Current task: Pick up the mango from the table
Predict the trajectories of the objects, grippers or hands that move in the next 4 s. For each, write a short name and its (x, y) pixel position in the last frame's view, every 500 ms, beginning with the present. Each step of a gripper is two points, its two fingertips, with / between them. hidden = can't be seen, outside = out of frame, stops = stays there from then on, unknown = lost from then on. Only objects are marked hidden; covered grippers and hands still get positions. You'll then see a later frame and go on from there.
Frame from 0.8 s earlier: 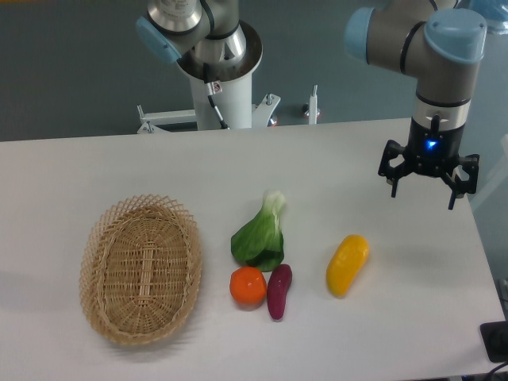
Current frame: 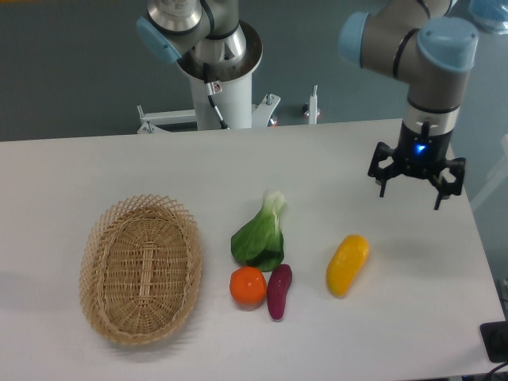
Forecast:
yellow mango: (347, 264) (347, 264) (347, 264) (347, 264) (357, 262) (368, 260) (379, 257) (391, 240) (392, 231)
black robot gripper: (381, 197)/(436, 210) (352, 218)/(402, 231) (334, 237)/(381, 252) (328, 247)/(373, 262) (340, 246)/(382, 259) (353, 246)/(391, 257) (365, 245)/(399, 254) (374, 229)/(411, 237) (375, 221)/(413, 228)

